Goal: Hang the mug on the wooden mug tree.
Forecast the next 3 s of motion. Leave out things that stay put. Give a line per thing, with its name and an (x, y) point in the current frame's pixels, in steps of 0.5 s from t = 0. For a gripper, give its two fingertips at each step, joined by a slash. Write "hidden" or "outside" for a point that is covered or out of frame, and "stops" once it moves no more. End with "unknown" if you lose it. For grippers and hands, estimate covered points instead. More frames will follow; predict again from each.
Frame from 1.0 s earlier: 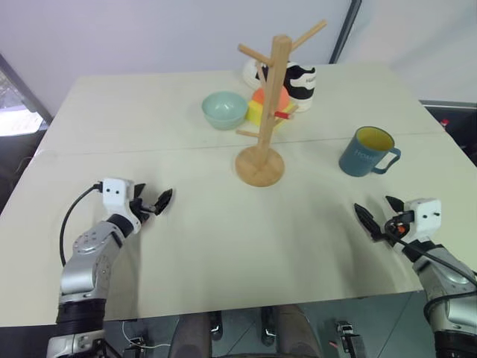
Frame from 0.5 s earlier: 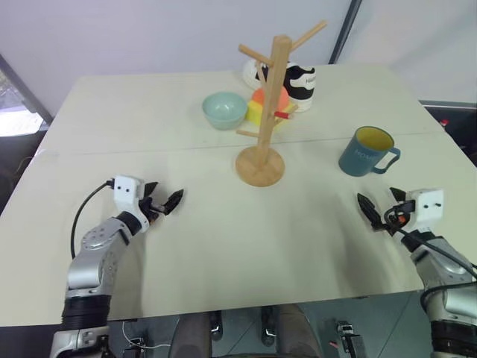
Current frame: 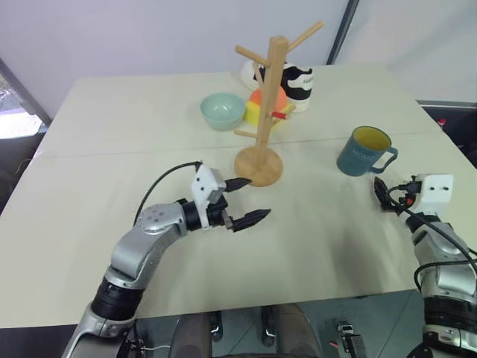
teal mug with yellow interior: (366, 151) (366, 151) (366, 151) (364, 156) (319, 154) (287, 145) (277, 141)
left gripper: (251, 181)/(271, 210) (257, 179)/(276, 210) (262, 178)/(281, 210) (262, 177)/(281, 210) (216, 160)/(236, 186) (201, 146)/(224, 172) (201, 146)/(224, 172)
right gripper: (376, 177)/(412, 176) (374, 172)/(407, 171) (372, 167)/(401, 165) (380, 162)/(388, 160) (339, 138)/(342, 133) (302, 120)/(304, 116) (289, 115)/(291, 111)

